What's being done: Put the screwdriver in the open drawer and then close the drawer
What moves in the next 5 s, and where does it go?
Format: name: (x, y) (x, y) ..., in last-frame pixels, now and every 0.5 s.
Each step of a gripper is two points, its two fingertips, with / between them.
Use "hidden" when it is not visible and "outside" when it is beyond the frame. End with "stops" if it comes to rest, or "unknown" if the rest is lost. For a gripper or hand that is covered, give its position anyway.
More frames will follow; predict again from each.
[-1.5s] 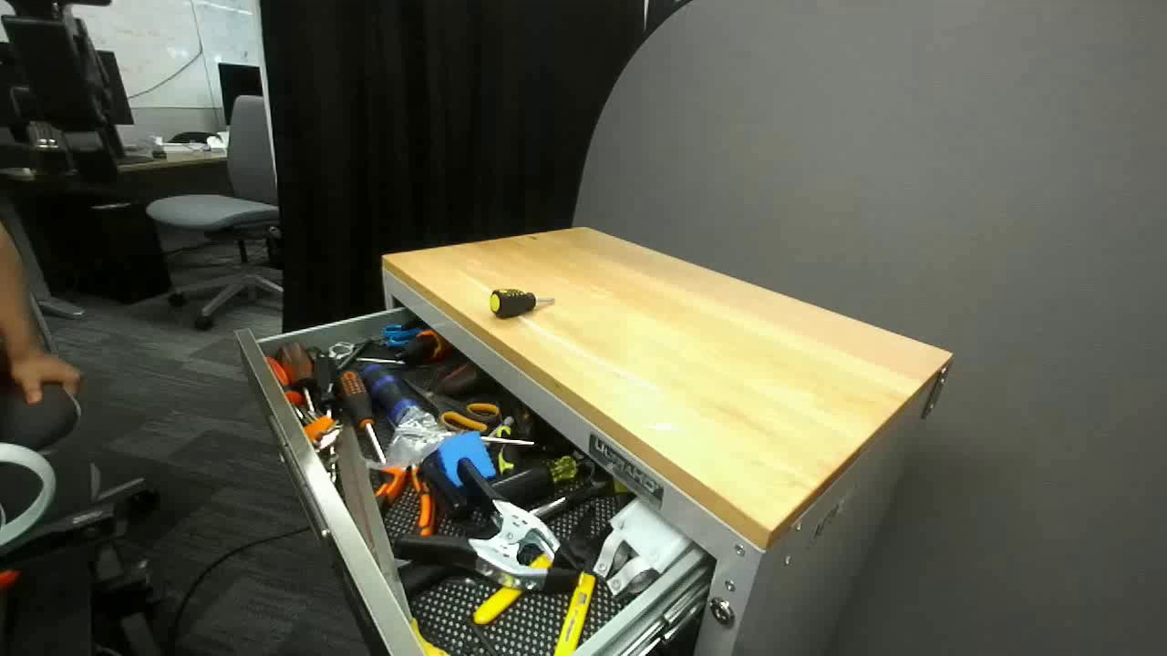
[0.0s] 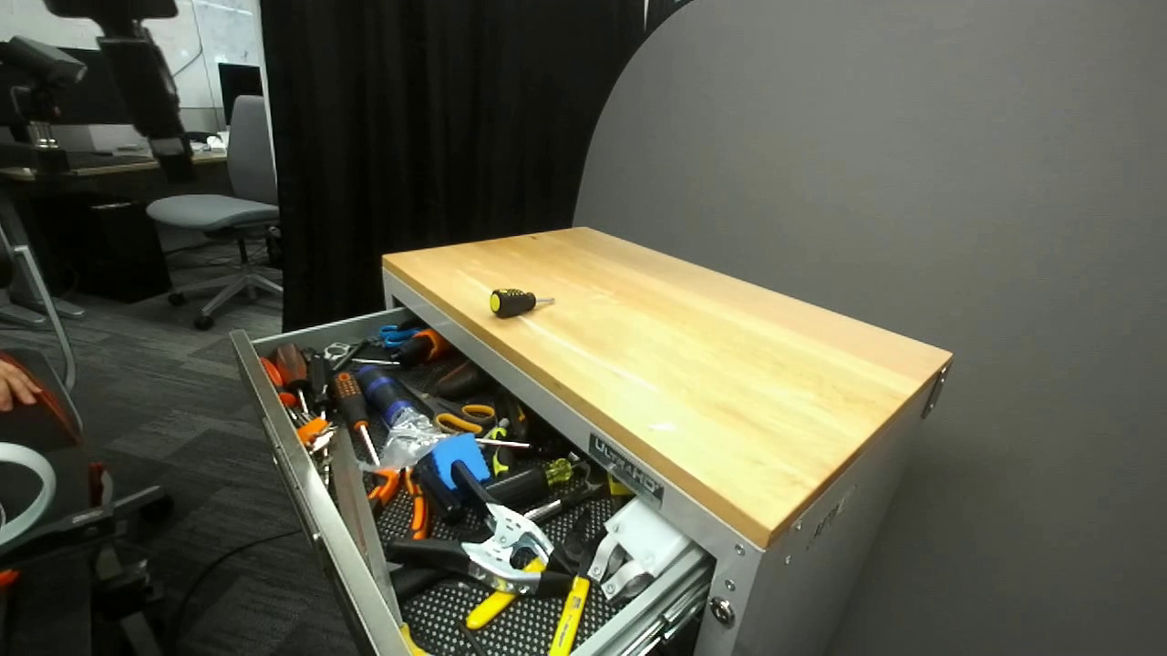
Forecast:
stubby black and yellow screwdriver: (516, 302) (516, 302) (516, 302) (516, 302) (516, 302) (516, 302) (516, 302) (488, 307) (412, 321) (351, 344) (343, 385)
gripper: (190, 181)/(185, 159) (357, 189)/(329, 177) (445, 235)/(409, 224) (479, 269)/(446, 259) (516, 272)/(484, 265) (524, 289)/(494, 281) (516, 310)/(502, 305) (497, 313)/(487, 307) (394, 333)/(387, 325) (329, 346)/(324, 329) (221, 416)/(232, 372)

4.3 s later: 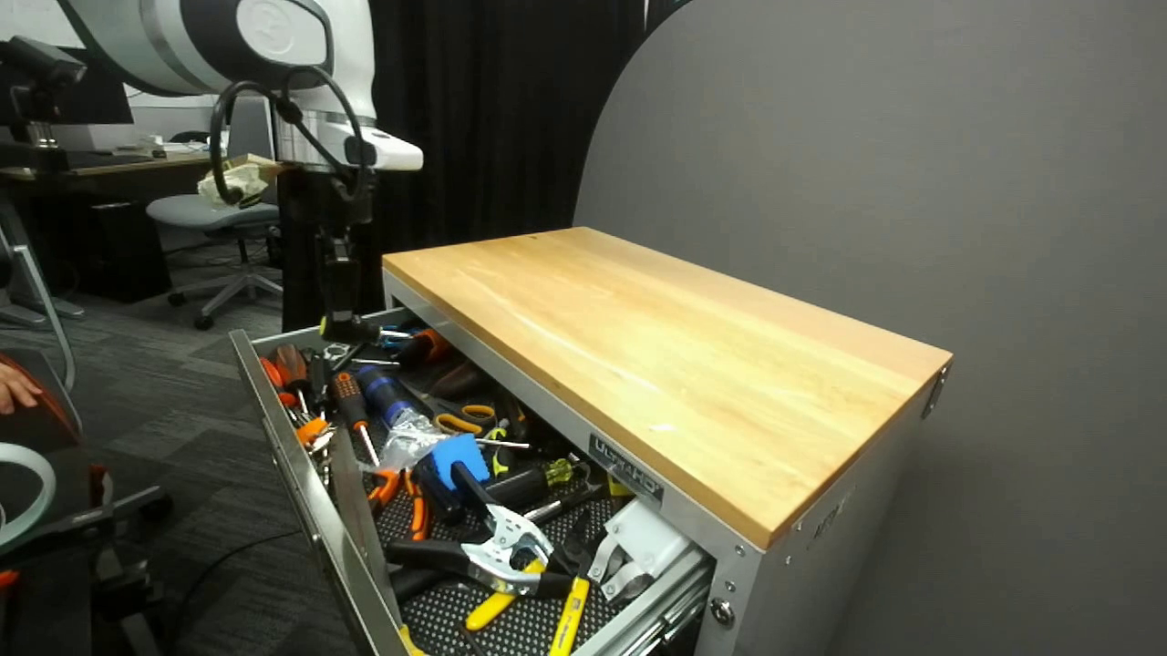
stubby black and yellow screwdriver: (354, 330) (346, 371) (339, 406) (353, 402) (389, 389) (422, 377) (425, 377) (418, 380) (418, 381) (433, 375) hidden
metal tool drawer: (456, 499) (456, 499) (456, 499) (467, 497) (493, 492) (514, 485) (515, 485) (509, 488) (509, 488) (518, 483) (532, 473)
gripper: (346, 340)/(341, 329) (259, 387)/(262, 350) (191, 456)/(210, 409) (246, 461)/(256, 442) (316, 423)/(316, 423) (402, 362)/(402, 362) (391, 373)/(391, 372) (327, 368)/(327, 368) (329, 391)/(329, 390) (363, 388)/(363, 388) (381, 354)/(381, 354)

